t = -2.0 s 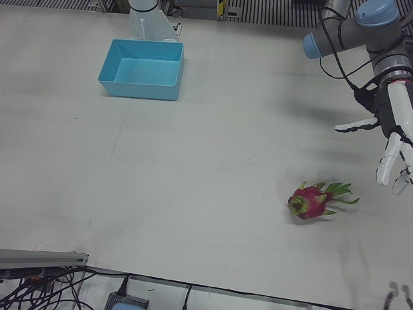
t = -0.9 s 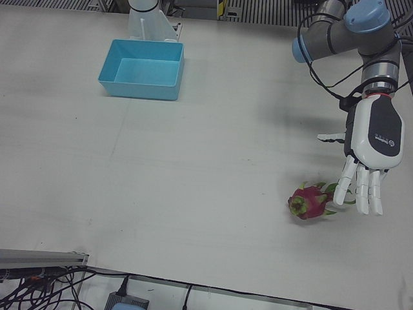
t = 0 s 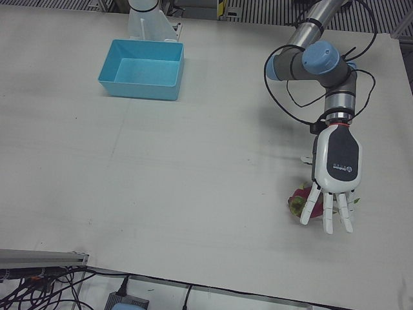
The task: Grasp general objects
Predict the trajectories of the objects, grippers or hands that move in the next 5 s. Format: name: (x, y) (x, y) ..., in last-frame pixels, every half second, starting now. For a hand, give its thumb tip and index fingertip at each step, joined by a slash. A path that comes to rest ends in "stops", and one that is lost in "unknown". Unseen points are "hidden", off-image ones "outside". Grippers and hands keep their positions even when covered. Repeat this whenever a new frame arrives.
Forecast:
white five-fingered robot hand: (302, 159)/(303, 223) (300, 162)/(302, 225) (297, 166)/(300, 228) (295, 169)/(299, 232) (294, 173)/(299, 236) (296, 173)/(302, 237) (297, 173)/(304, 238) (299, 174)/(304, 231) (300, 175)/(303, 224) (300, 175)/(303, 220) (296, 170)/(301, 214)

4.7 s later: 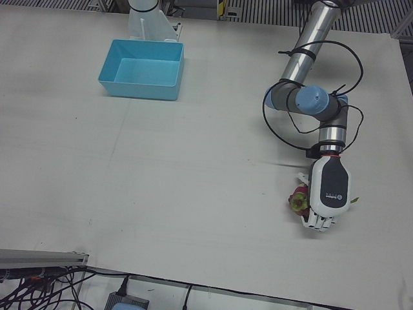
pink dragon fruit: (315, 200) (312, 191) (292, 177) (260, 160) (225, 135) (188, 105) (167, 82) (157, 64) (150, 55) (144, 49) (139, 43)
white five-fingered robot hand: (299, 175)/(303, 220) (293, 166)/(300, 210) (277, 152)/(278, 193) (252, 133)/(241, 171) (222, 111)/(202, 139) (189, 87)/(162, 103) (169, 67)/(140, 77) (160, 49)/(129, 56) (154, 40)/(123, 46) (149, 35)/(118, 41) (145, 30)/(113, 35)

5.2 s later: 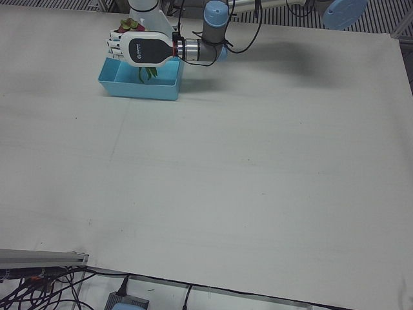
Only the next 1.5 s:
pink dragon fruit: (137, 41) (137, 41) (133, 51) (128, 65)
white five-fingered robot hand: (143, 28)/(112, 33) (147, 28)/(110, 34) (150, 27)/(104, 36) (152, 25)/(96, 37)

